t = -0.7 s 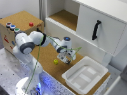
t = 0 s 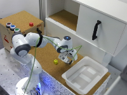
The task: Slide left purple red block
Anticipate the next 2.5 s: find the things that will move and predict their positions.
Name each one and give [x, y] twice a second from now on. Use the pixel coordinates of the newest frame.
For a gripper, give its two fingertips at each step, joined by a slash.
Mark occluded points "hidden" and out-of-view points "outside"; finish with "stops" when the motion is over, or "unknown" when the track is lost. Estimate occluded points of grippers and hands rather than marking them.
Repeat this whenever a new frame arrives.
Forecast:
gripper: [73, 60]/[67, 57] [73, 62]/[68, 59] [71, 61]/[69, 60] [69, 60]/[69, 60] [67, 58]/[67, 58] [64, 56]/[64, 56]

